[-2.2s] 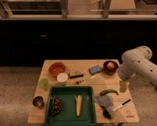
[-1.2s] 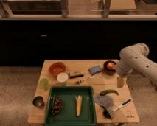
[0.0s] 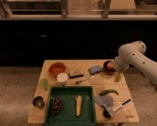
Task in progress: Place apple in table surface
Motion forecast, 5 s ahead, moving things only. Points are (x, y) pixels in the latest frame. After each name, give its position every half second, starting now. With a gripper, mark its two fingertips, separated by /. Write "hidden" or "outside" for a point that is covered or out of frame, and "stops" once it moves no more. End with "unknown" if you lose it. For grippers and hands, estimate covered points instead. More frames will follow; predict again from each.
robot's right gripper: (115, 80)/(110, 64) (113, 77)/(108, 63) (112, 77)/(107, 61) (112, 75)/(107, 60) (112, 74)/(106, 59) (111, 73)/(105, 59) (111, 72)/(105, 58) (111, 72)/(104, 58) (111, 72)/(105, 59) (111, 72)/(105, 59) (115, 72)/(107, 59)

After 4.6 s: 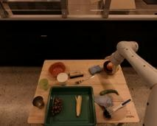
robot's right gripper: (112, 72)/(105, 59) (116, 71)/(107, 59) (116, 70)/(106, 59) (116, 69)/(107, 57) (115, 68)/(108, 58) (116, 68)/(108, 58) (115, 69)/(108, 60) (115, 68)/(108, 61) stops

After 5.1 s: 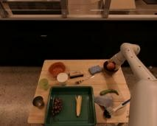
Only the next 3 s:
robot's right gripper: (115, 69)/(108, 61) (116, 70)/(108, 61) (113, 68)/(110, 64) (112, 66)/(111, 65) (112, 65)/(111, 64) (112, 64)/(112, 64) (113, 64)/(112, 63)

